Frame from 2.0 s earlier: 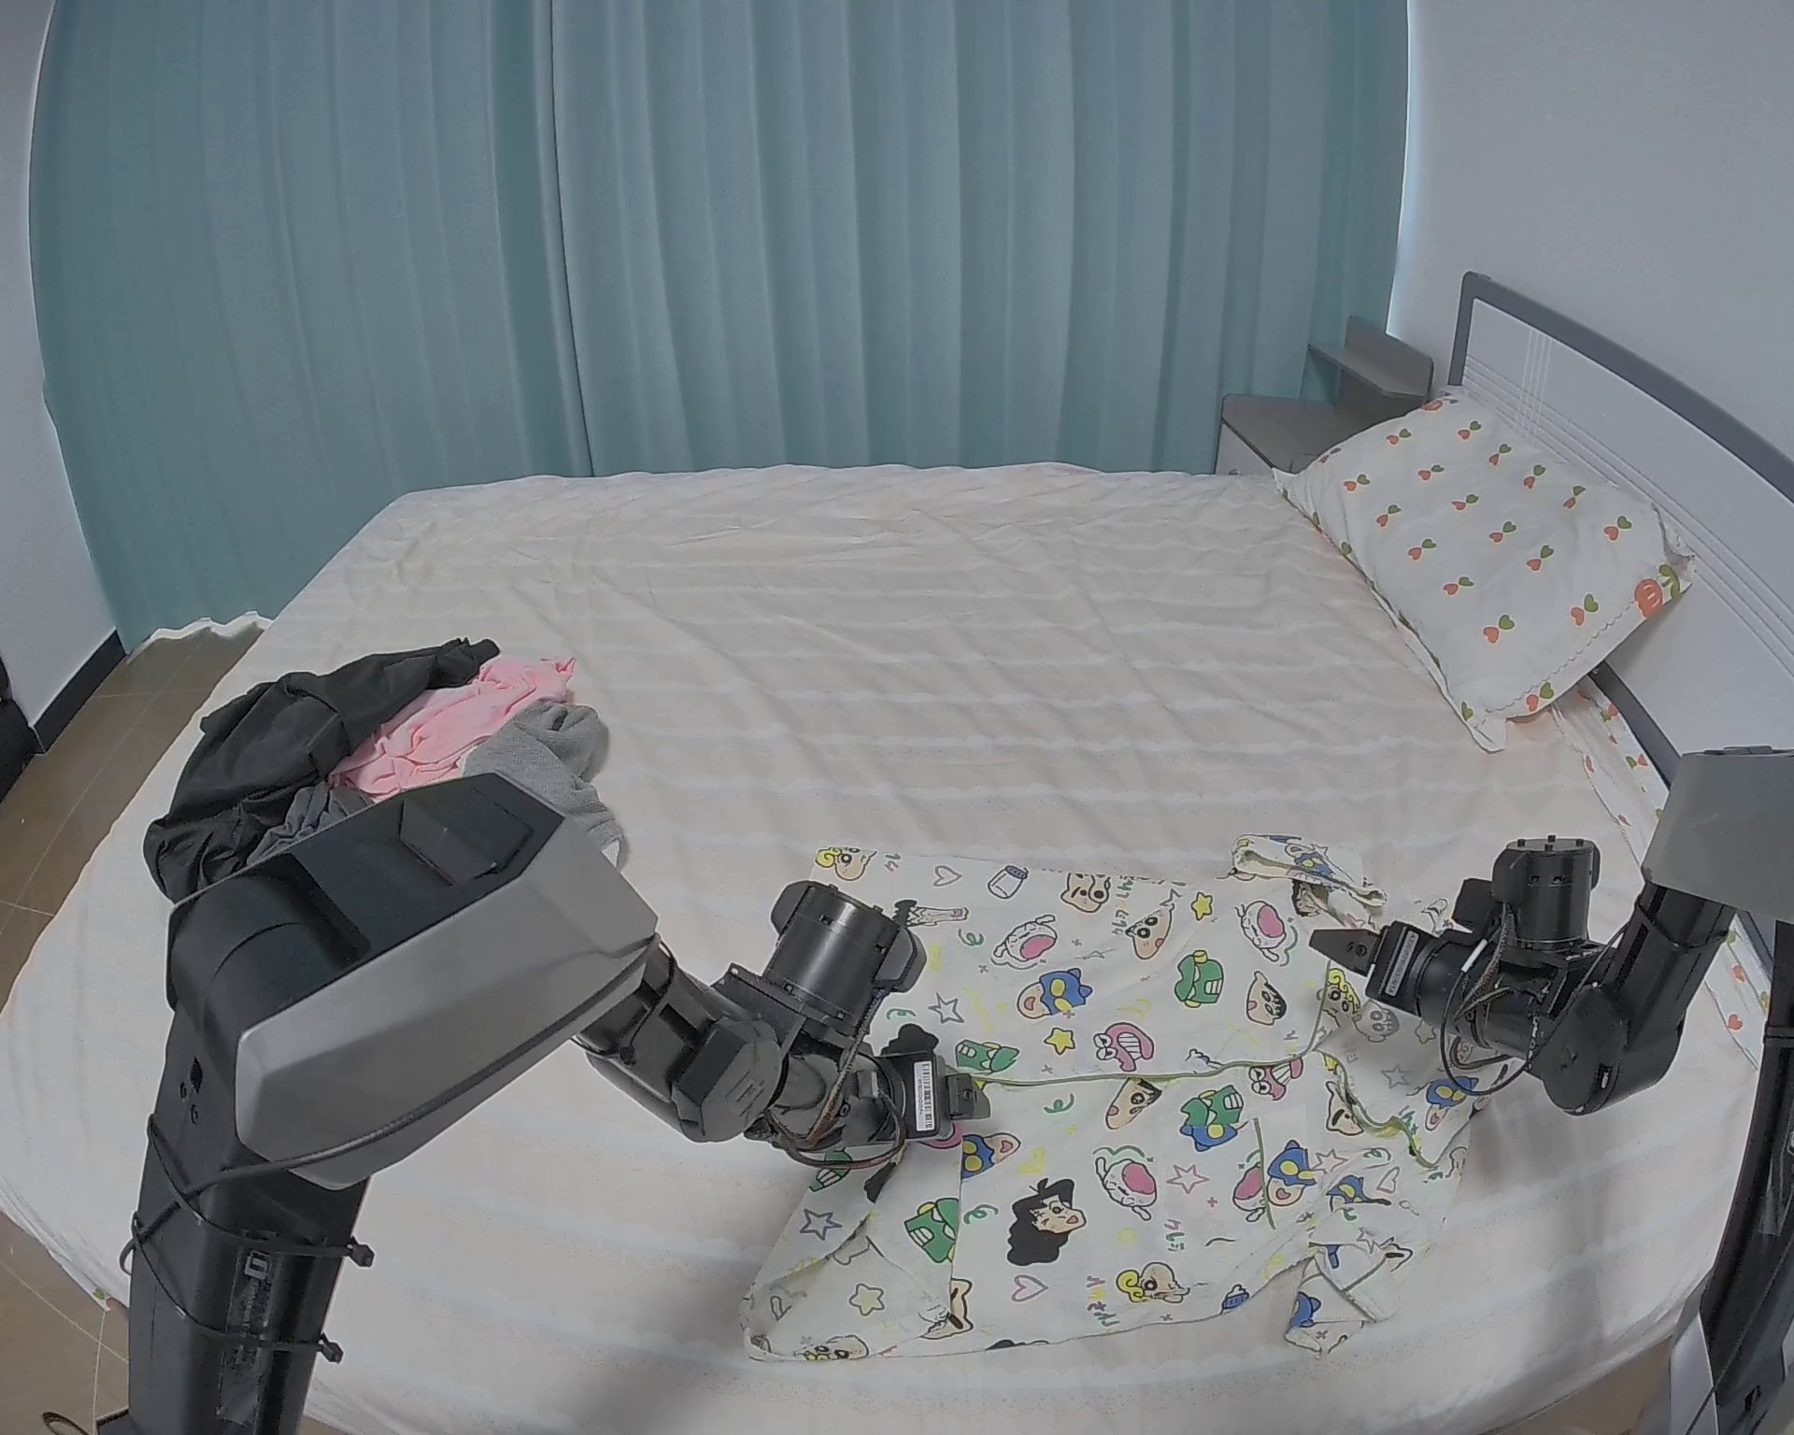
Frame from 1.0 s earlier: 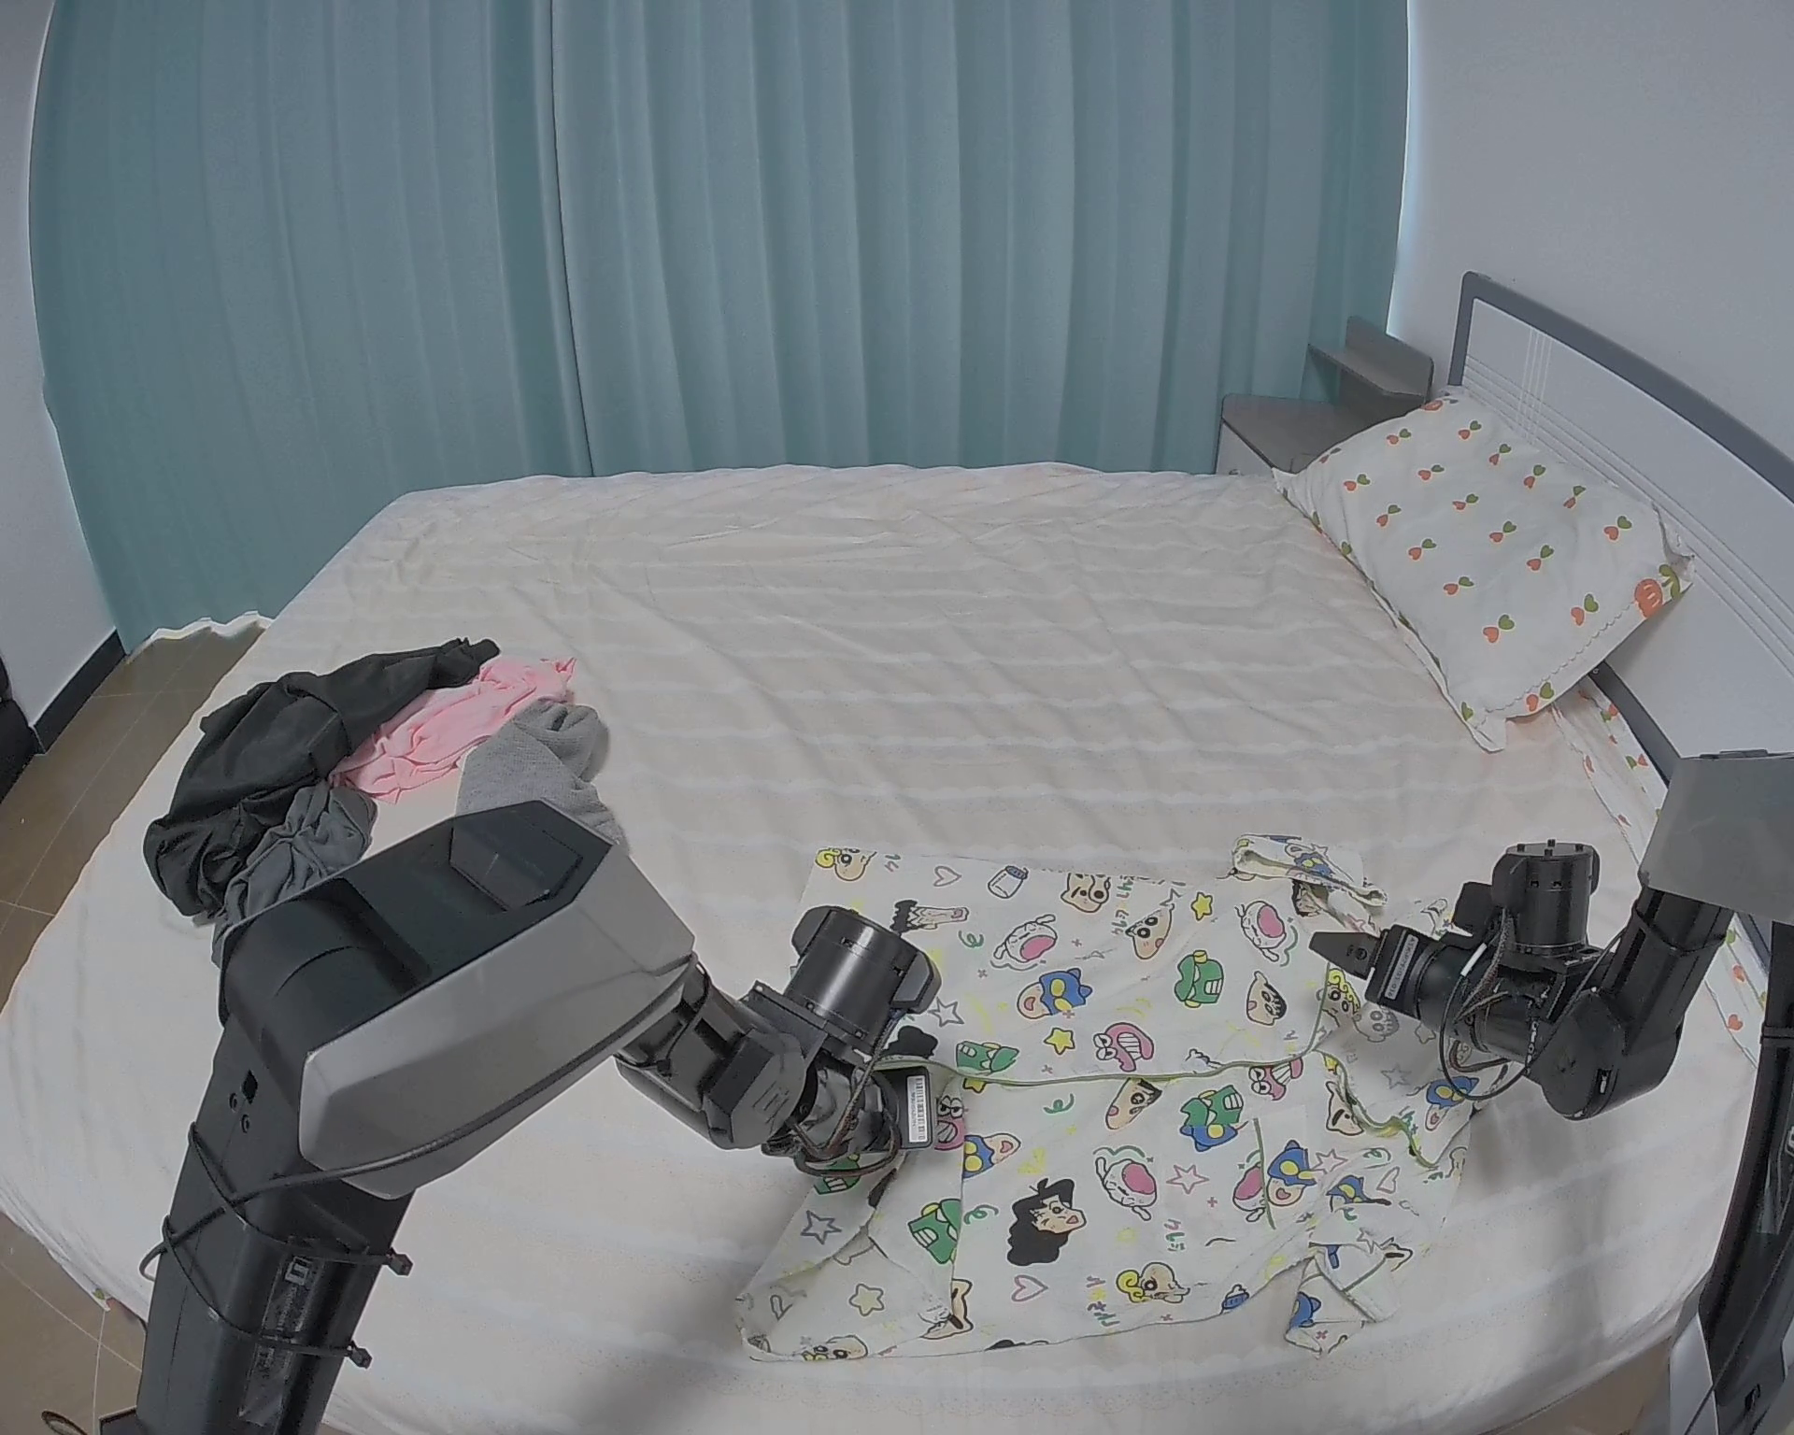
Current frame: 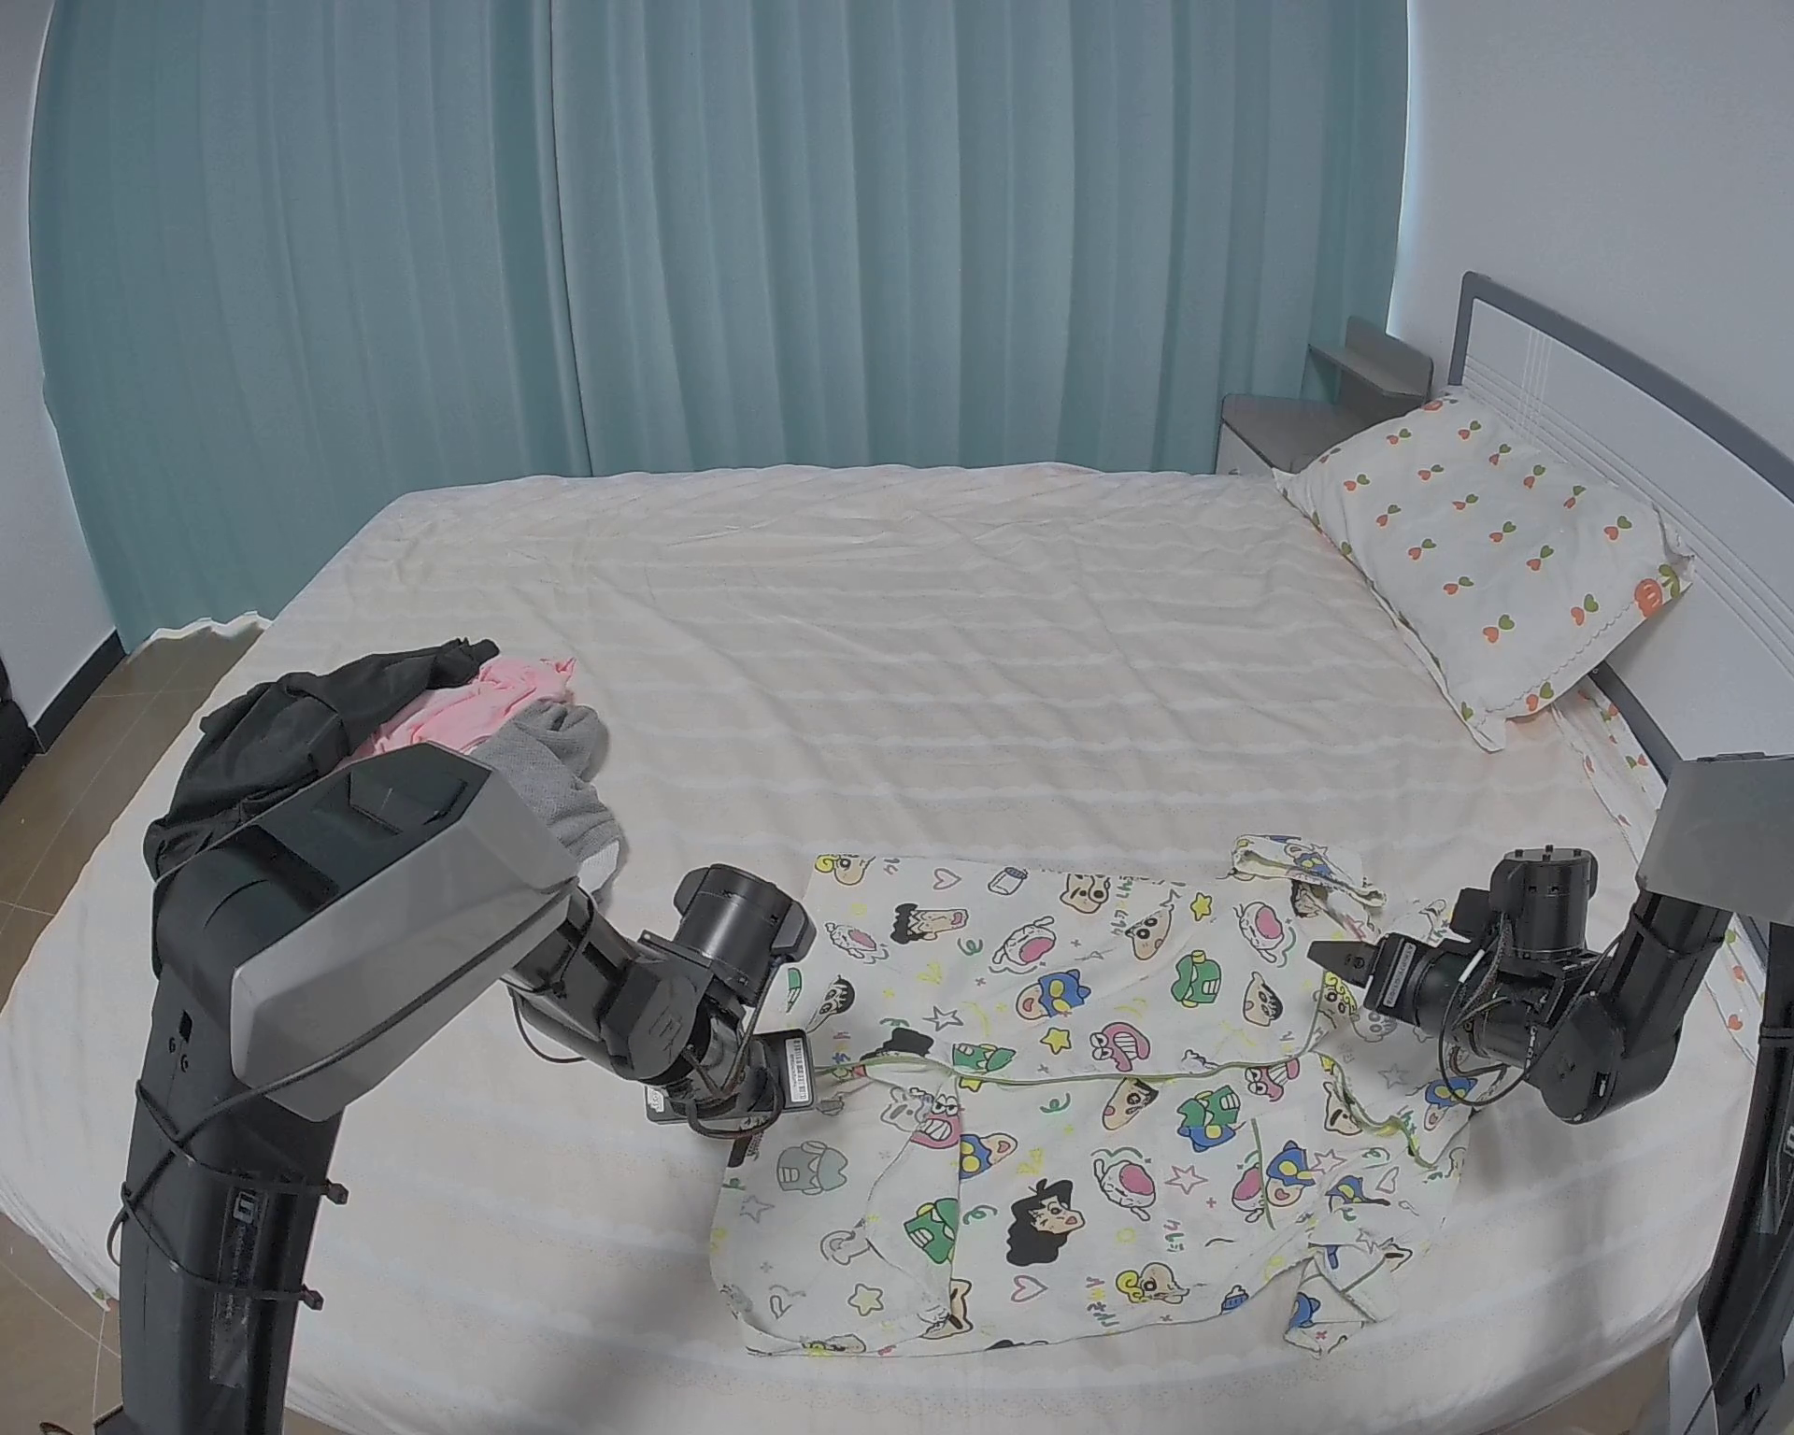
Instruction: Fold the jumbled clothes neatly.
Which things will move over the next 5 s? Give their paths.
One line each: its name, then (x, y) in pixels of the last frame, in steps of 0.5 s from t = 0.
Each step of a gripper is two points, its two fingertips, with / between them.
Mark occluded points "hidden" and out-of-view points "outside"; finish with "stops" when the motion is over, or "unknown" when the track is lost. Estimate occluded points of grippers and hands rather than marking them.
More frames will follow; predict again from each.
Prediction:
robot's left gripper: (744, 1098)/(764, 1096) (693, 1078)/(816, 1043) (731, 1118)/(860, 1089) (787, 1189)/(923, 1144) (788, 1222)/(929, 1200) (738, 1263)/(881, 1249) (792, 1181)/(928, 1150) (843, 1180)/(976, 1185) (880, 1192)/(931, 1195) (856, 1189)/(863, 1189) (813, 1167)/(822, 1167)

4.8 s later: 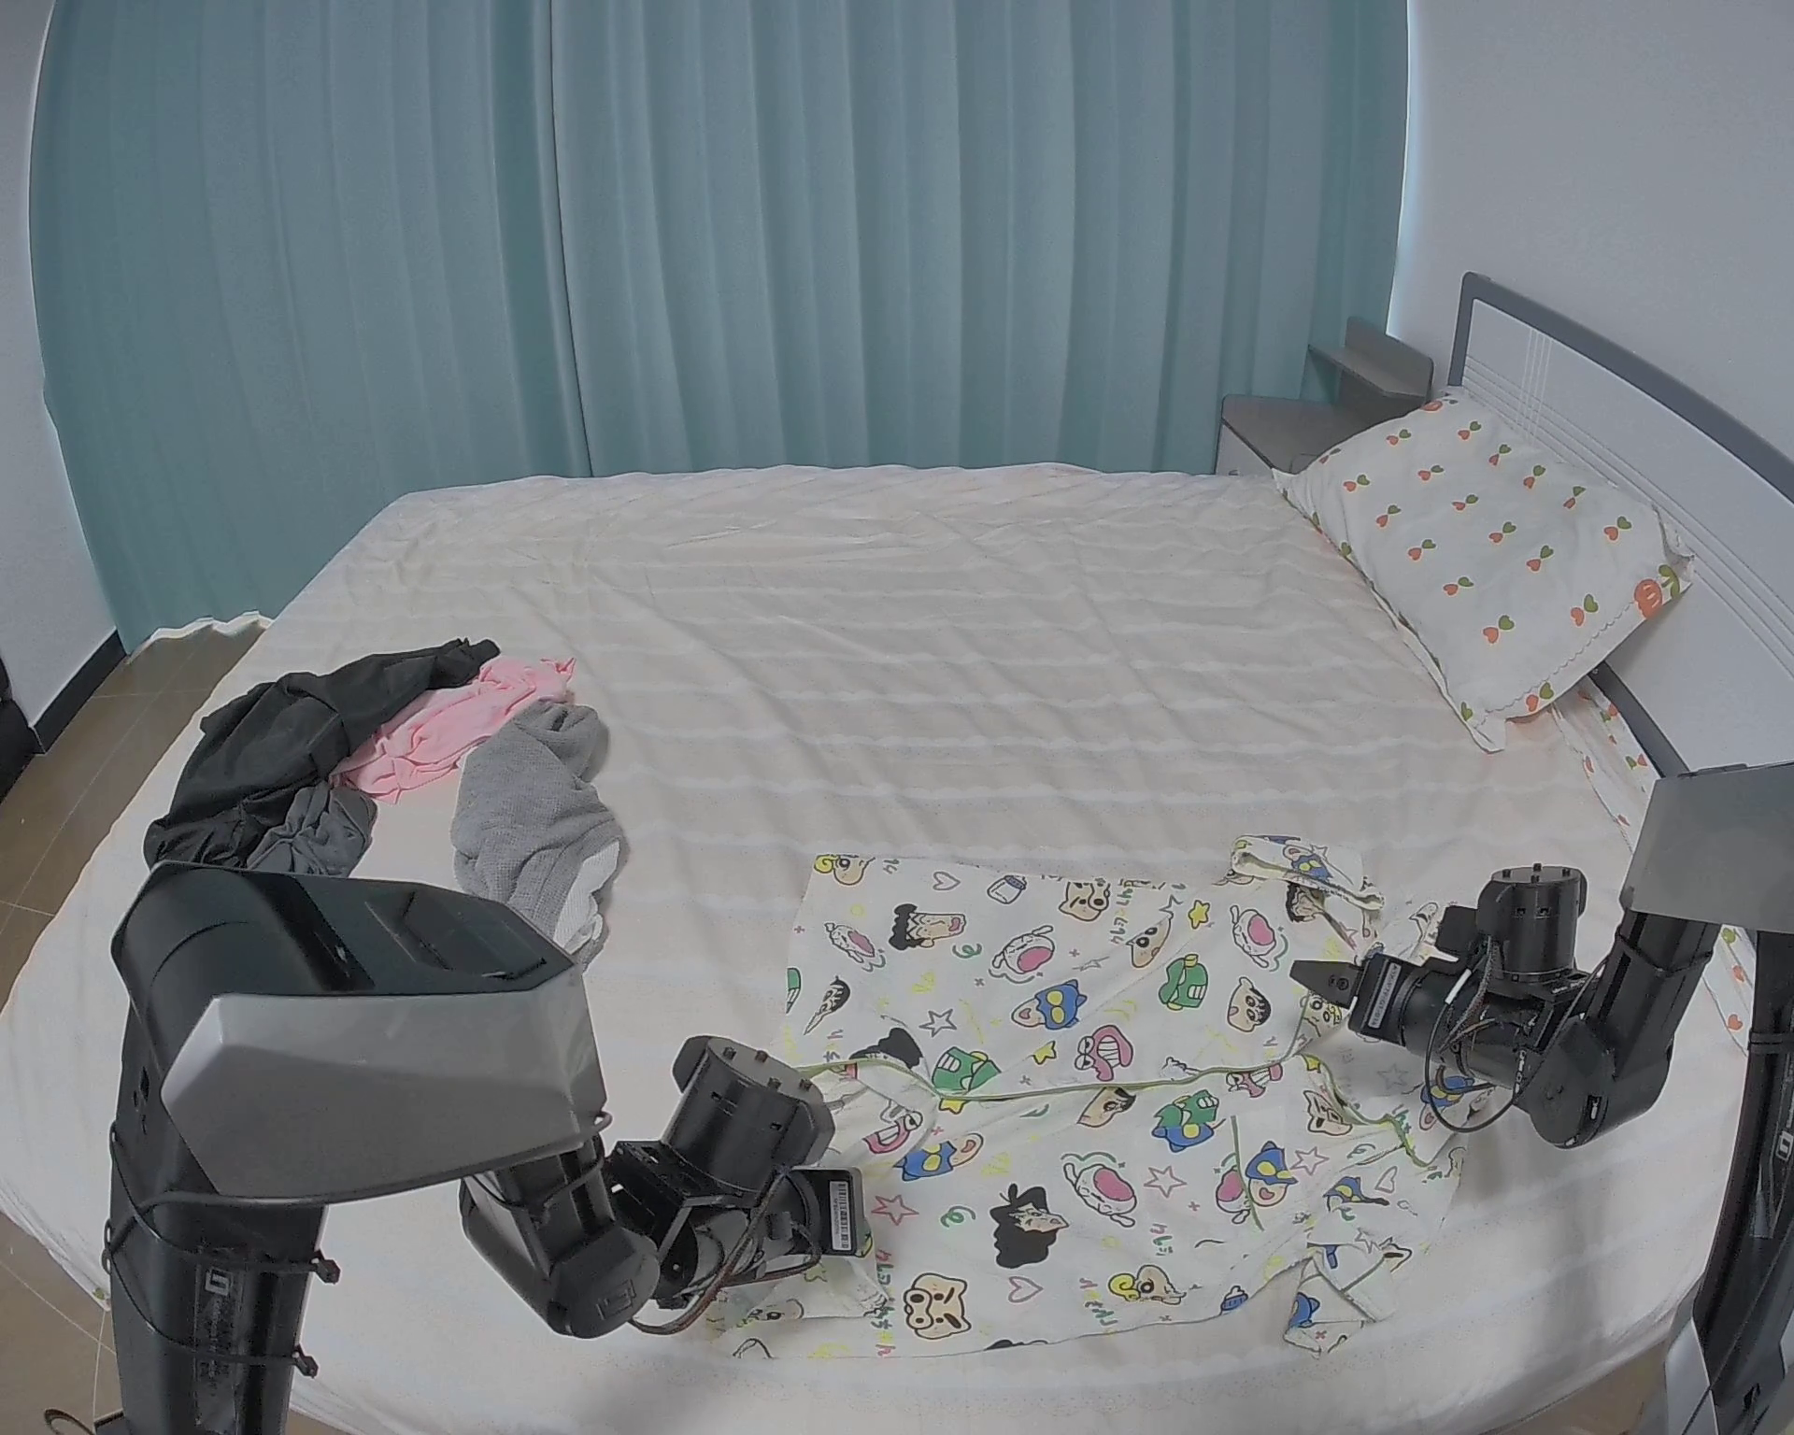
robot's left gripper: (813, 1182)/(821, 1182) (730, 1142)/(850, 1135) (753, 1175)/(881, 1177) (774, 1216)/(908, 1196) (781, 1249)/(917, 1219) (794, 1224)/(926, 1178) (818, 1199)/(824, 1197) (787, 1133)/(793, 1131) (739, 1085)/(745, 1083) (698, 1096)/(726, 1089) (661, 1143)/(766, 1088)

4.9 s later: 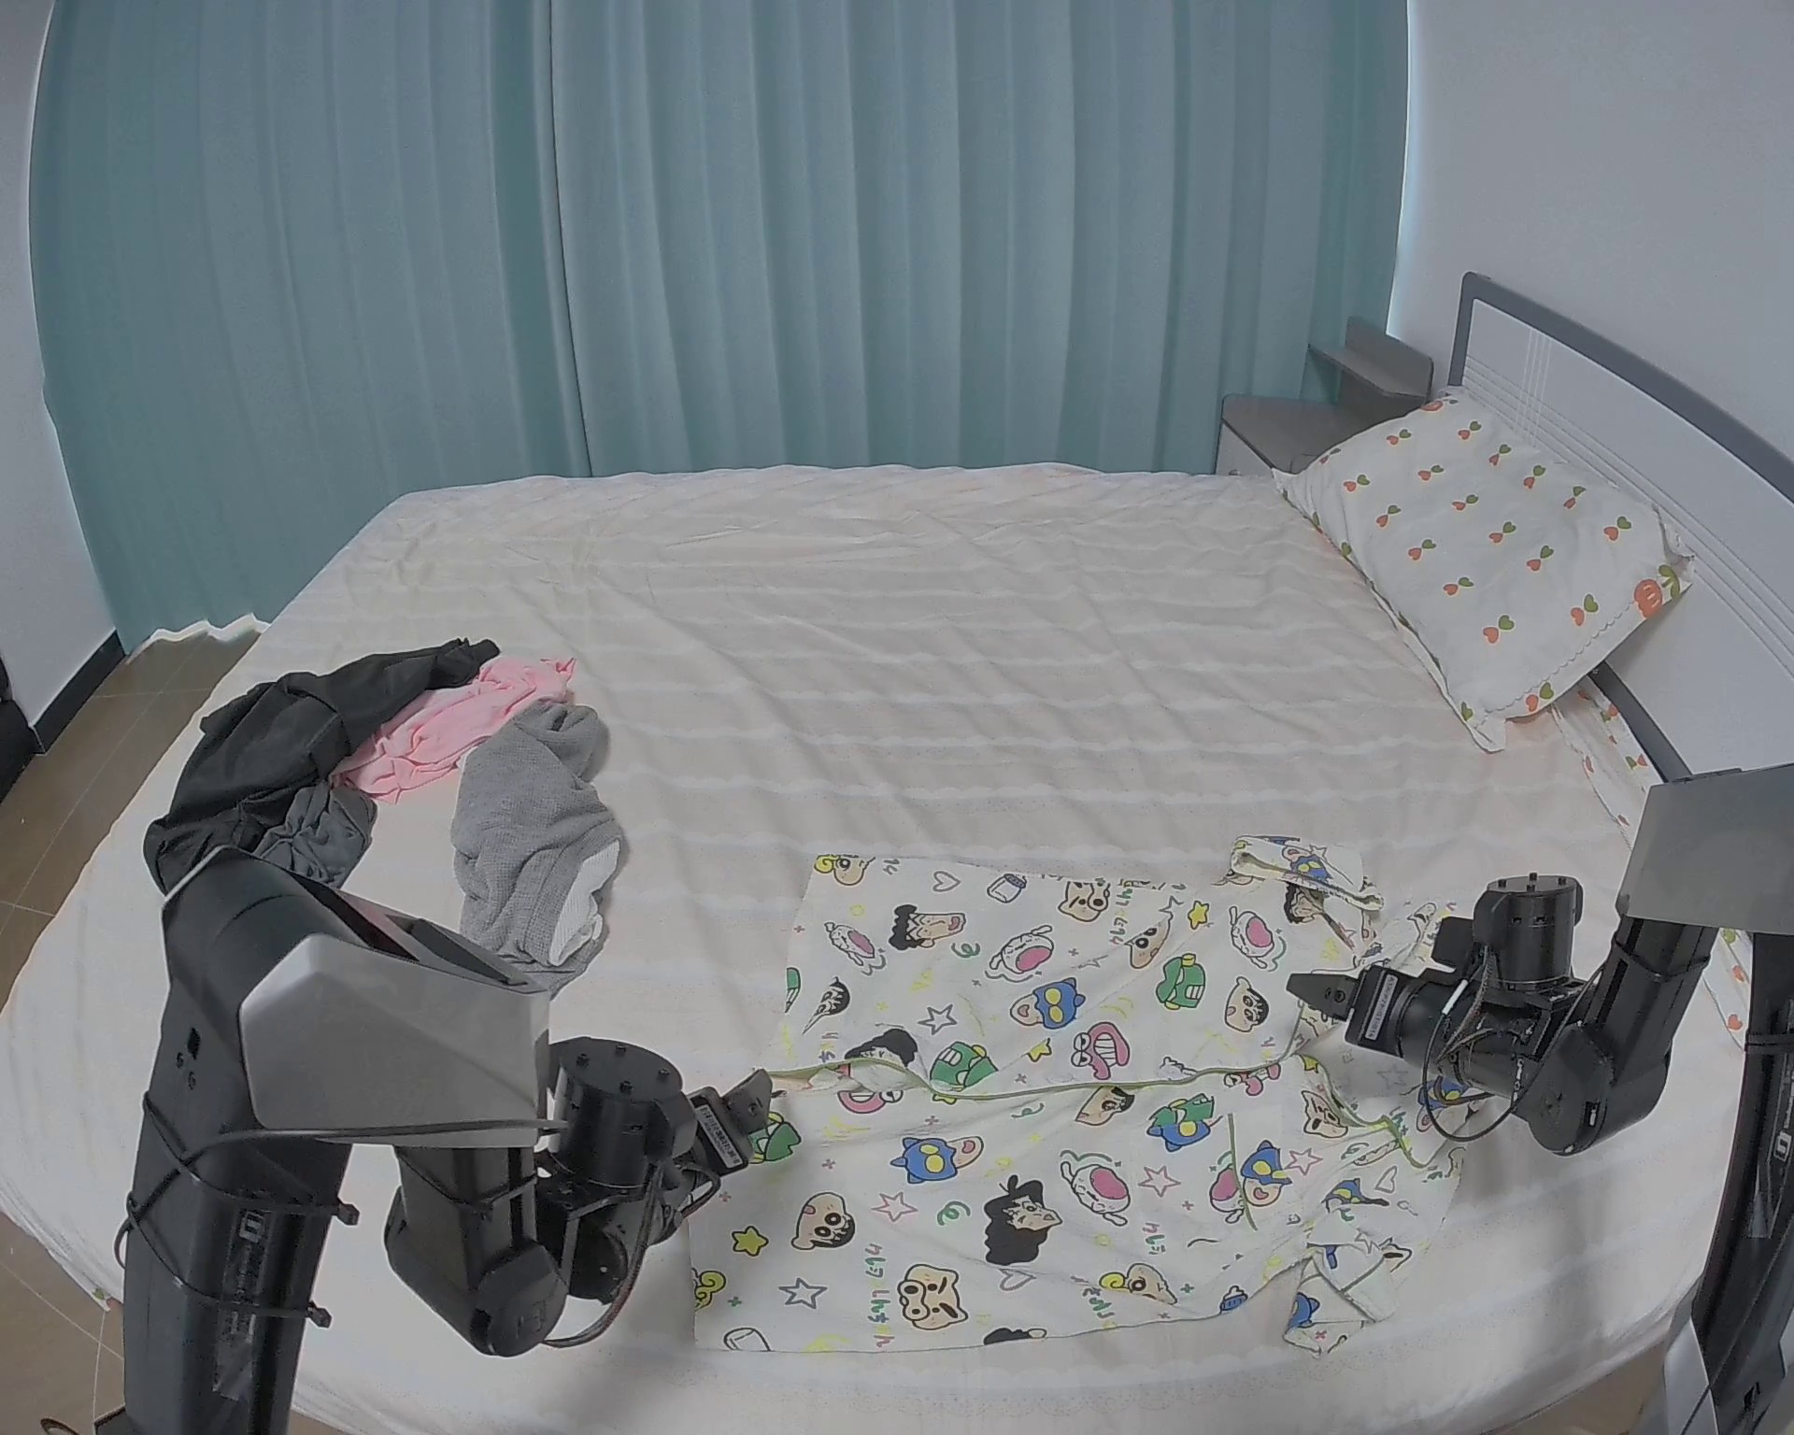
white cartoon-print pajama shirt: (1082, 1104) (1084, 1074) (1082, 1029) (1077, 988) (1074, 959) (1074, 959) (1074, 959) (1074, 954) (1074, 953) (1074, 958) (1076, 968)
robot's left gripper: (648, 1131)/(758, 1081) (697, 1187)/(784, 1107) (702, 1191)/(788, 1109) (699, 1195)/(789, 1118) (702, 1206)/(797, 1134) stops
robot's right gripper: (1295, 980)/(1380, 1008) (1297, 973)/(1384, 998) (1334, 1095)/(1425, 1095) (1297, 1144)/(1389, 1114) (1282, 1132)/(1373, 1105) (1279, 1124)/(1360, 1099) (1326, 1103)/(1331, 1102) (1343, 1066)/(1348, 1064) (1356, 1110)/(1360, 1107) (1337, 1117)/(1342, 1113) (1291, 1197)/(1325, 1167)

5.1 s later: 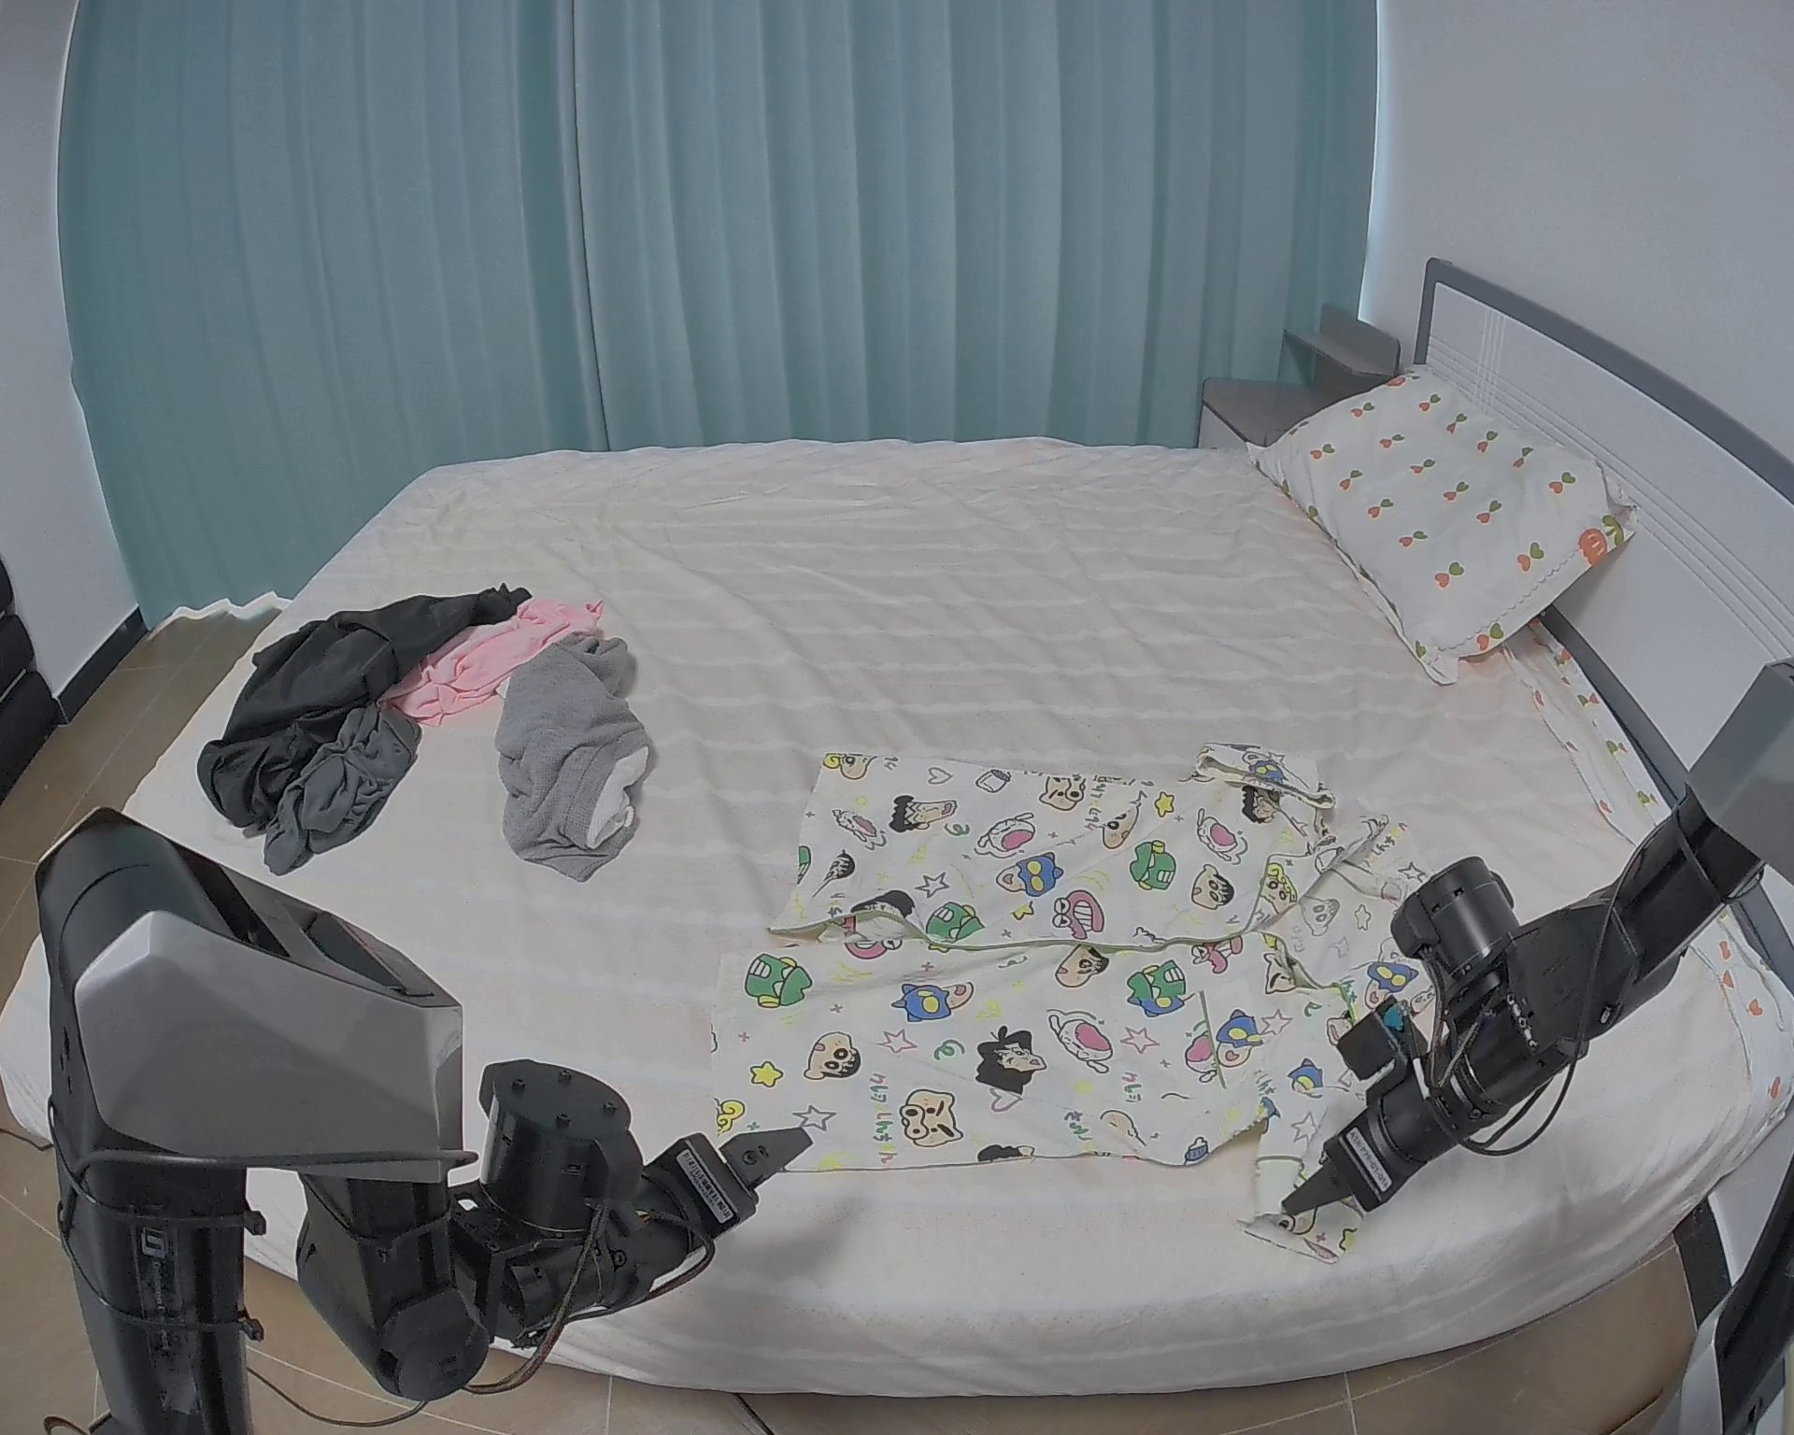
robot's left gripper: (701, 1208)/(798, 1138) (701, 1208)/(798, 1138) (701, 1208)/(798, 1138) (701, 1208)/(797, 1138) (701, 1208)/(797, 1138) (701, 1208)/(797, 1138) (687, 1198)/(785, 1129) (684, 1209)/(794, 1147) (701, 1143)/(819, 1090) (705, 1151)/(830, 1115) (740, 1136)/(787, 1125)
robot's right gripper: (1280, 1215)/(1336, 1168) (1331, 1192)/(1409, 1149) (1321, 1173)/(1399, 1137) (1290, 1201)/(1372, 1159) (1336, 1190)/(1343, 1186) (1367, 1201)/(1371, 1199) (1417, 1203)/(1421, 1200) (1429, 1205)/(1433, 1203) stops

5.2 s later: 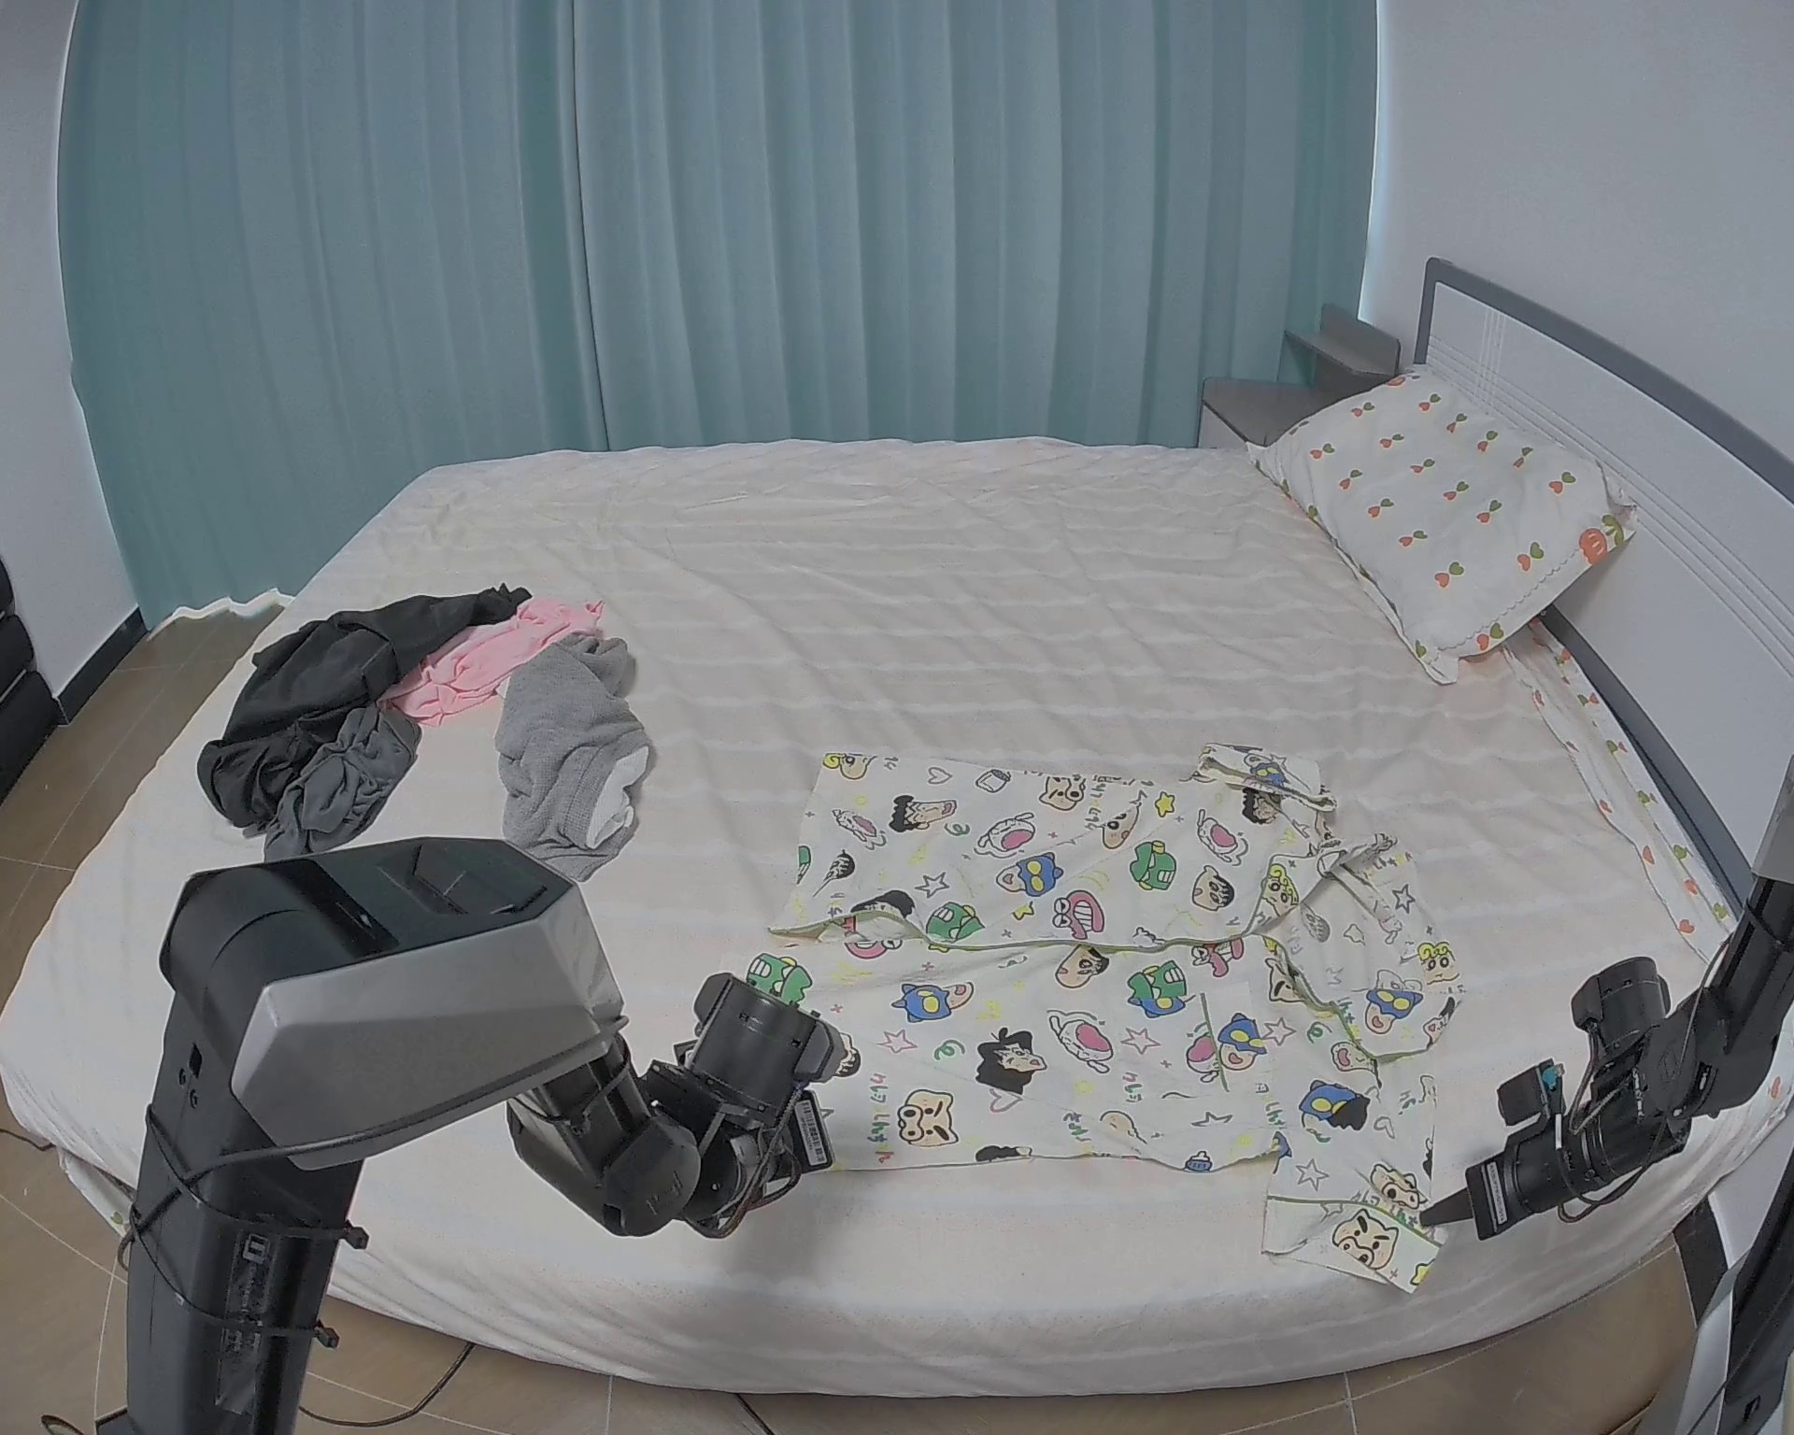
robot's left gripper: (759, 1135)/(765, 1134) (729, 1168)/(736, 1167) (712, 1201)/(719, 1200) (725, 1217)/(736, 1216) (666, 1218)/(803, 1204) (665, 1214)/(802, 1200) (652, 1215)/(788, 1200) (650, 1211)/(782, 1176) (681, 1183)/(789, 1100) (694, 1112)/(768, 1006) (692, 1120)/(763, 1011)
robot's right gripper: (1424, 1219)/(1428, 1217) (1428, 1230)/(1432, 1229) (1449, 1240)/(1453, 1238) (1453, 1235)/(1458, 1232) (1394, 1245)/(1462, 1197) (1365, 1252)/(1417, 1212) (1417, 1256)/(1421, 1254) (1439, 1271)/(1442, 1268) (1440, 1280)/(1470, 1257) (1426, 1229)/(1504, 1183) (1398, 1126)/(1477, 1109)

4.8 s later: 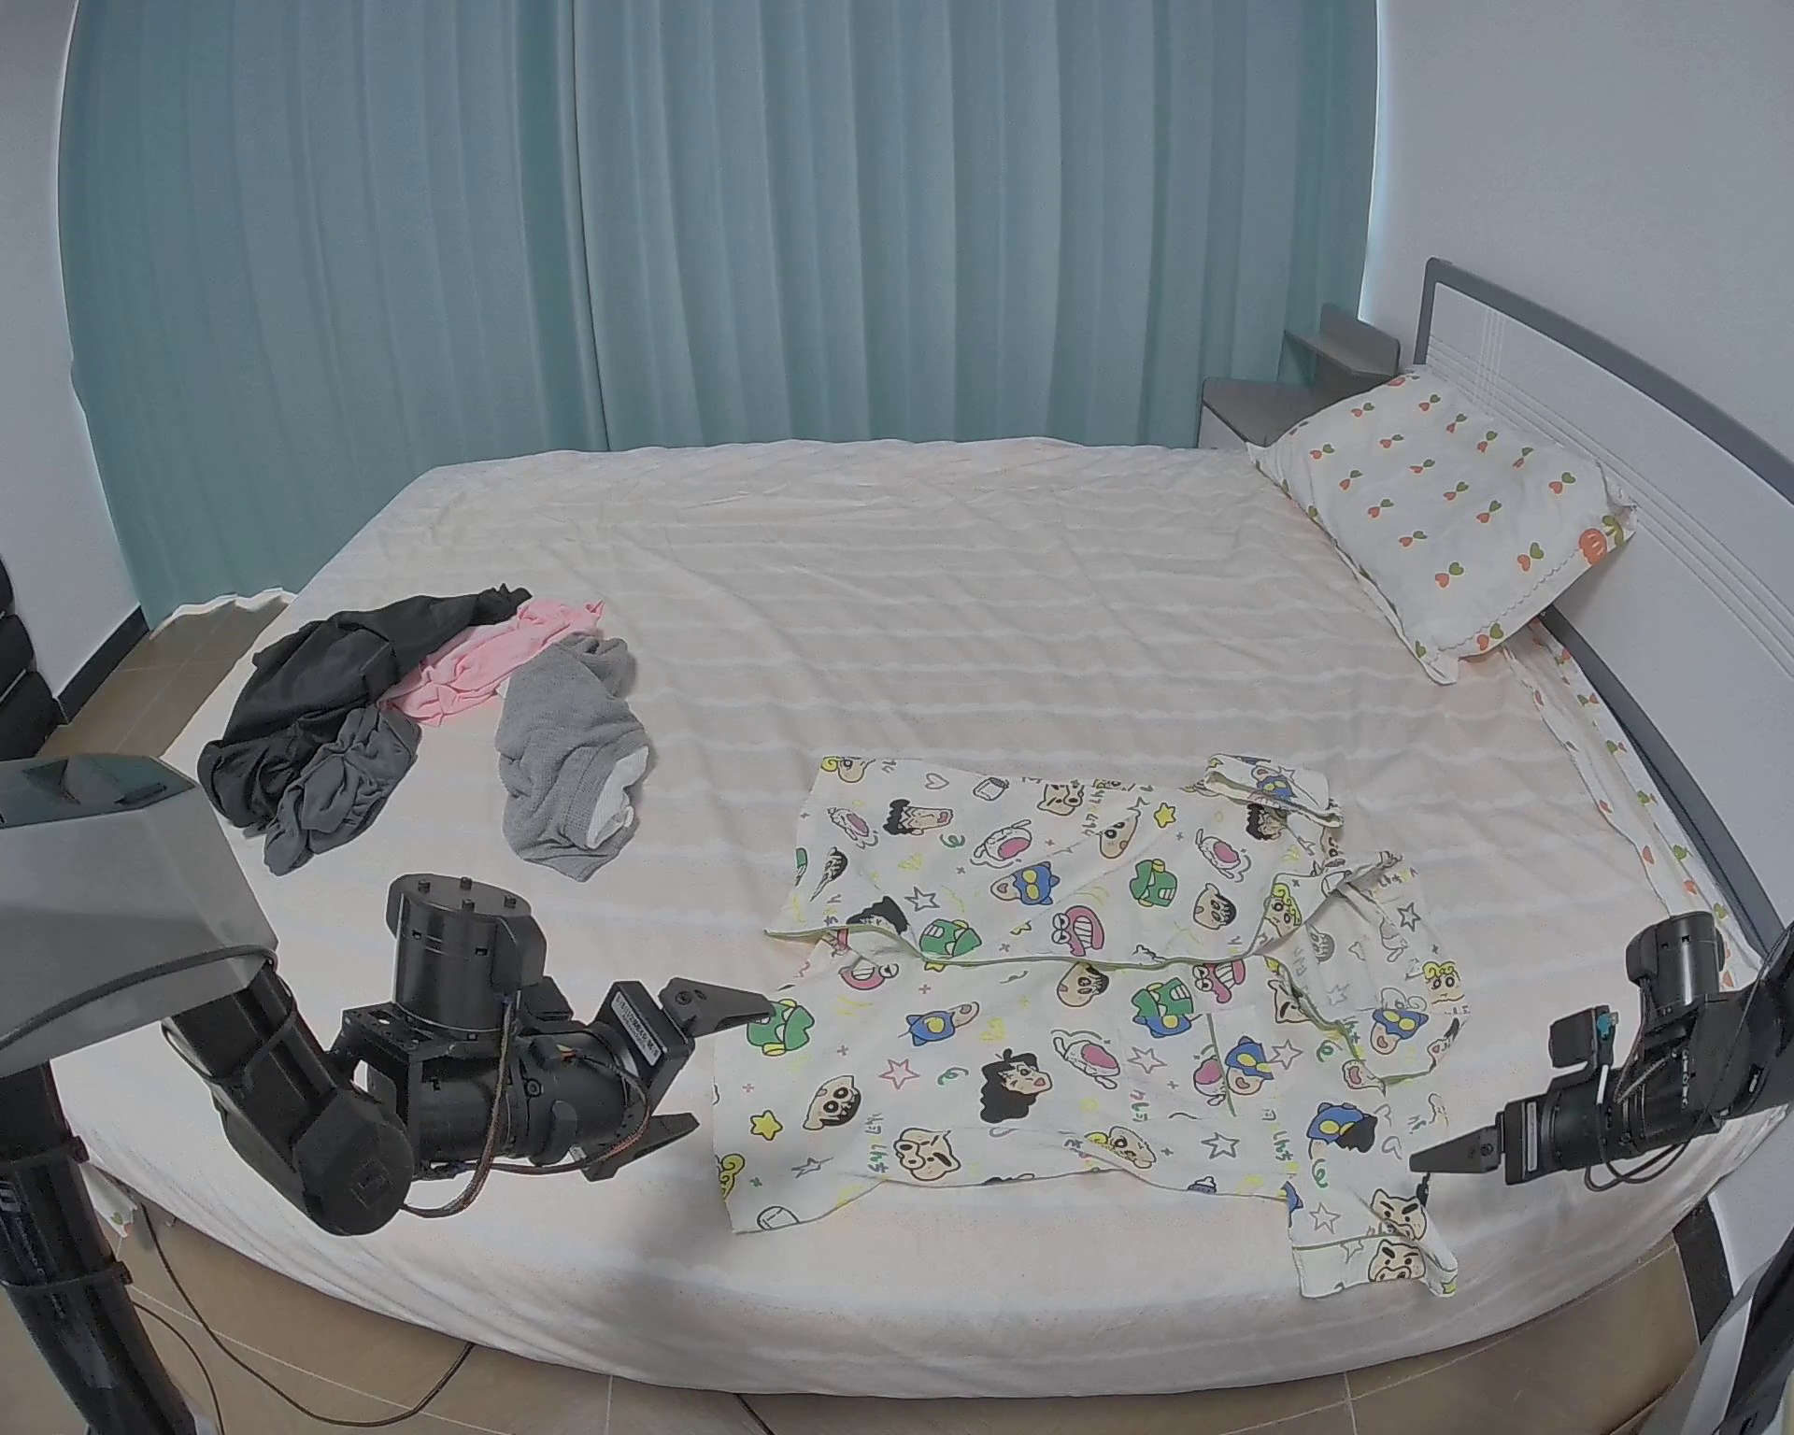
white cartoon-print pajama shirt: (1093, 998) (1096, 1029) (1098, 1057) (1093, 1072) (1054, 1079) (1033, 1125) (1035, 1154) stops
robot's right gripper: (1408, 1152)/(1487, 1135) (1395, 1120)/(1475, 1100) (1394, 1120)/(1474, 1098) (1390, 1124)/(1470, 1100) (1389, 1122)/(1469, 1099) (1384, 1109)/(1464, 1089) (1320, 912)/(1382, 987) (1206, 752)/(1258, 854) (1200, 842)/(1255, 937) (1230, 841)/(1282, 935) (1250, 732)/(1302, 820)

